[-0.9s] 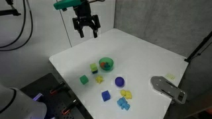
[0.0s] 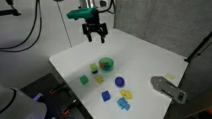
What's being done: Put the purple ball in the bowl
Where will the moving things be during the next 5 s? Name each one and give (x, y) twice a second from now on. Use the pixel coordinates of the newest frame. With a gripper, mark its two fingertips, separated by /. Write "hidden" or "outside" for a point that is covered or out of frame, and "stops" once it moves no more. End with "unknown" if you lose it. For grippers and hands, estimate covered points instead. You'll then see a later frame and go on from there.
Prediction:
purple ball: (120, 82) (120, 82) (120, 82) (120, 82) (120, 82) (120, 82) (120, 82) (120, 81) (121, 73) (116, 61) (111, 58)
gripper: (103, 43)/(91, 42) (112, 54)/(101, 51) (118, 64)/(109, 59) (119, 66)/(110, 61) (121, 77)/(114, 71) (123, 81)/(116, 75) (122, 84)/(116, 77) (122, 83)/(117, 79) (123, 76)/(118, 72) (119, 61)/(114, 58) (111, 57)/(106, 54)

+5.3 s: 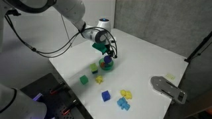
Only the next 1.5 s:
gripper: (110, 59)/(104, 55) (111, 58)/(104, 54) (112, 53)/(104, 48) (109, 47)/(101, 42)

